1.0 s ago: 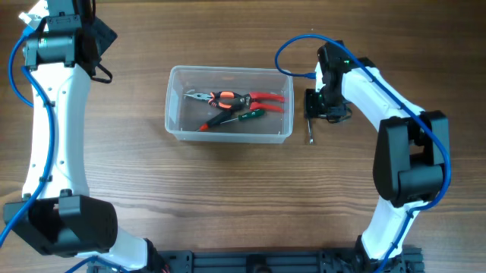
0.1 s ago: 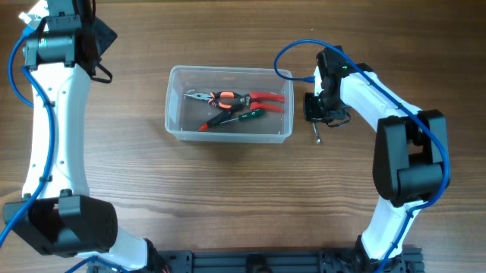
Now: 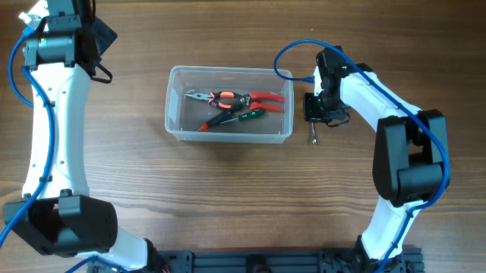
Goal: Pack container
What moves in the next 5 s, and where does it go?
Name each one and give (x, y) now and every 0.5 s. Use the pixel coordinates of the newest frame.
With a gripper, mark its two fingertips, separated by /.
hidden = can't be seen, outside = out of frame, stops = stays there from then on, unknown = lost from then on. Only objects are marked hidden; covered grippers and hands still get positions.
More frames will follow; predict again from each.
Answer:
small metal socket wrench: (314, 127) (306, 89) (299, 59) hidden hidden (234, 139) stops
robot's right gripper: (312, 119)/(312, 119) (318, 109)/(319, 109) (263, 60)/(264, 59) (240, 124)/(240, 124) (239, 142)/(239, 126) (229, 102)/(244, 75) (308, 55)/(366, 13) (328, 100)/(390, 56) (383, 76)/(457, 60) (377, 127)/(432, 123) (339, 164)/(380, 158)

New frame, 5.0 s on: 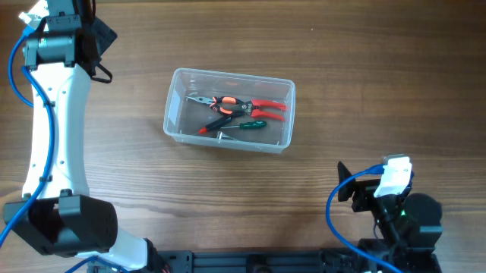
robot's left gripper: (64, 66)/(94, 35) (64, 66)/(94, 35) (64, 66)/(94, 35) (64, 66)/(94, 35) (71, 97)/(109, 63) (87, 133)/(128, 118) (116, 153)/(155, 146) (127, 154)/(163, 148) stops
robot's right gripper: (339, 164)/(380, 158) (330, 170)/(367, 165) (328, 172)/(363, 168) stops

